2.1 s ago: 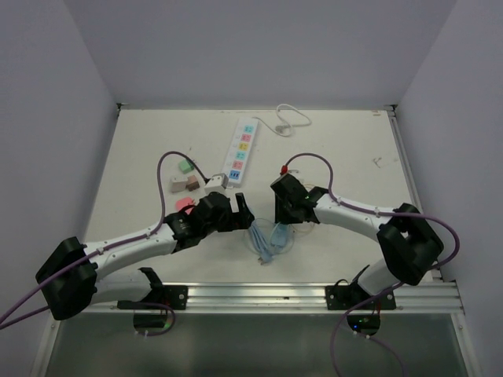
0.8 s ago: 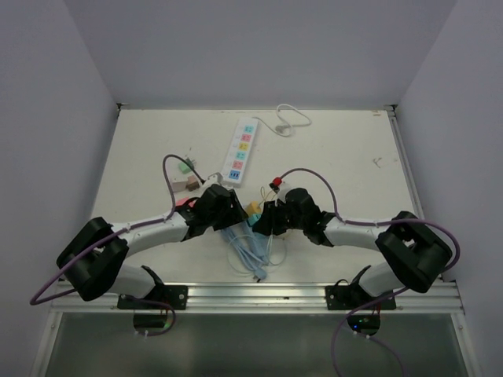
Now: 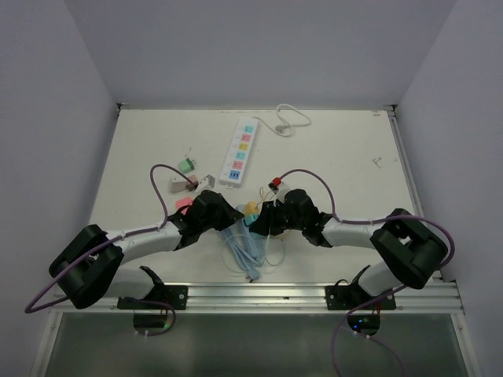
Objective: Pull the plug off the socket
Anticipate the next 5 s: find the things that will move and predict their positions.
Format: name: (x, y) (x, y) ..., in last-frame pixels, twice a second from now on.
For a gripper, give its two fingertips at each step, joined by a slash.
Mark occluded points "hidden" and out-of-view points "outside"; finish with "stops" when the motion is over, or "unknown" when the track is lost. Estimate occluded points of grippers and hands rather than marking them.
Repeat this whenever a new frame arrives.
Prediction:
blue power strip: (251, 231) (252, 233) (252, 234) (252, 235) (249, 236) (248, 237) (247, 239) (246, 240) (245, 240) (248, 235) (251, 230)
robot's left gripper: (239, 215)/(240, 214) (218, 215)/(218, 215) (223, 214)/(237, 207) (234, 221)/(245, 215) (236, 221)/(241, 216) (234, 222)/(238, 218) (232, 222)/(236, 219) (231, 222)/(235, 219) (229, 221)/(233, 218) (229, 216)/(234, 212) (229, 210)/(233, 207)

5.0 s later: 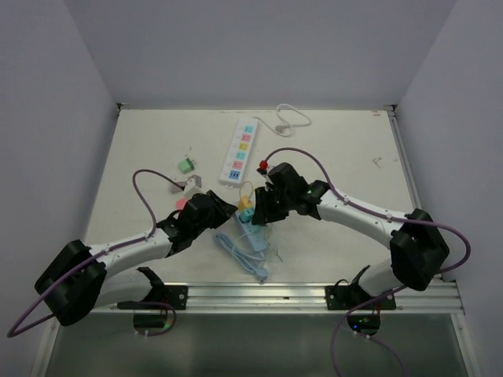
blue power strip: (251, 230) (254, 234) (249, 233) (248, 230) (247, 226) (247, 223) (248, 221) (248, 218) (243, 213) (234, 215) (236, 216)
light teal plug: (256, 225) (261, 232) (257, 230) (257, 226) (257, 223) (257, 220) (256, 218) (257, 217) (259, 214) (268, 220) (274, 224)
darker teal plug: (247, 214) (252, 222) (250, 221) (250, 218) (250, 214) (250, 212) (250, 209) (252, 207) (249, 204) (241, 203) (244, 206)
yellow plug: (244, 203) (252, 210) (248, 210) (248, 207) (249, 204) (249, 201) (250, 198) (252, 196) (249, 194) (239, 194) (244, 196)
robot's left gripper: (229, 210)/(233, 207) (222, 213)/(227, 211) (229, 225)/(240, 220) (233, 231)/(248, 223) (239, 242)/(251, 236) (244, 242)/(255, 237) (247, 240)/(255, 236) (244, 238)/(251, 235) (243, 234)/(250, 232) (232, 232)/(239, 229) (232, 233)/(239, 232)
robot's right gripper: (255, 221)/(261, 220) (258, 228)/(265, 227) (253, 227)/(259, 227) (254, 225)/(260, 225) (254, 221)/(260, 221) (254, 218)/(260, 218) (253, 215)/(259, 215) (253, 215)/(259, 216) (257, 214)/(263, 214) (268, 218)/(274, 219) (269, 213)/(287, 215)

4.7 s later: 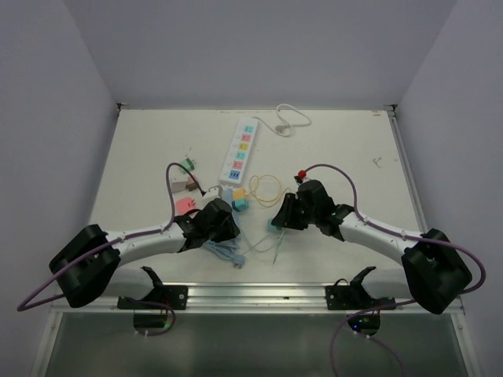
darker teal plug: (240, 204) (247, 207) stops
yellow plug: (239, 195) (247, 197) (249, 198) (250, 199) (250, 199) (249, 199) stops
robot's left gripper: (230, 232)/(238, 231) (234, 234)/(241, 233) (235, 234)/(242, 234) (235, 234)/(242, 234) (235, 234)/(242, 234) (234, 234)/(241, 234) (234, 235)/(241, 234) (233, 235)/(241, 234) (228, 226)/(248, 224) (226, 220)/(242, 218) (233, 228)/(244, 226)
robot's right gripper: (272, 222)/(280, 223) (270, 200)/(289, 202) (258, 199)/(278, 203) (291, 182)/(318, 187) (248, 189)/(267, 191) (243, 201)/(260, 206) (242, 205)/(256, 210) (243, 207)/(252, 210) (245, 208)/(254, 211) (243, 210)/(252, 211) (241, 211)/(250, 212)

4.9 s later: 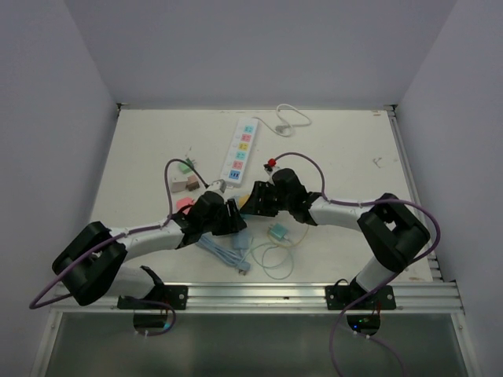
blue power strip: (239, 222) (241, 219) (223, 216) (222, 209) (228, 207) (233, 210) (237, 212) (239, 211) (225, 207) (216, 204) (231, 209)
darker teal plug: (248, 211) (250, 208) (265, 200) (277, 213) (283, 222) (284, 222) stops
yellow plug: (245, 201) (249, 197) (229, 194) (228, 187) (237, 186) (242, 188) (245, 190) (247, 191) (259, 194) (273, 209) (273, 217)
robot's left gripper: (233, 227)/(245, 225) (239, 224)/(245, 223) (221, 219)/(228, 217) (219, 210)/(226, 209) (229, 211)/(236, 211) (235, 215)/(241, 215) (237, 216)/(243, 216) (237, 215)/(243, 215) (217, 209)/(223, 208) (215, 209)/(222, 207) (232, 213)/(238, 212)
robot's right gripper: (241, 211)/(250, 211) (244, 209)/(253, 210) (261, 198)/(270, 198) (276, 212)/(286, 212) (273, 213)/(293, 212) (249, 188)/(268, 184) (238, 191)/(250, 188) (245, 192)/(251, 190) (259, 195)/(264, 193) (273, 211)/(279, 210) (276, 218)/(287, 219)

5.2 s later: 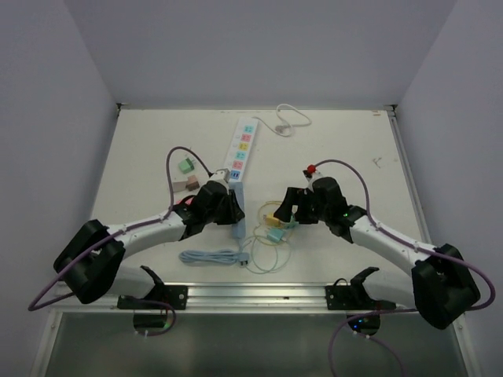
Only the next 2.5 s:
robot's left gripper: (237, 215)/(243, 214) (233, 216)/(246, 215) (210, 201)/(234, 198) (140, 175)/(169, 166) (111, 199)/(140, 186) (96, 208)/(123, 191)
robot's right gripper: (275, 214)/(293, 215) (289, 198)/(310, 197) (310, 185)/(338, 184) (364, 176)/(400, 180) (370, 192)/(405, 196) (367, 191)/(402, 194)

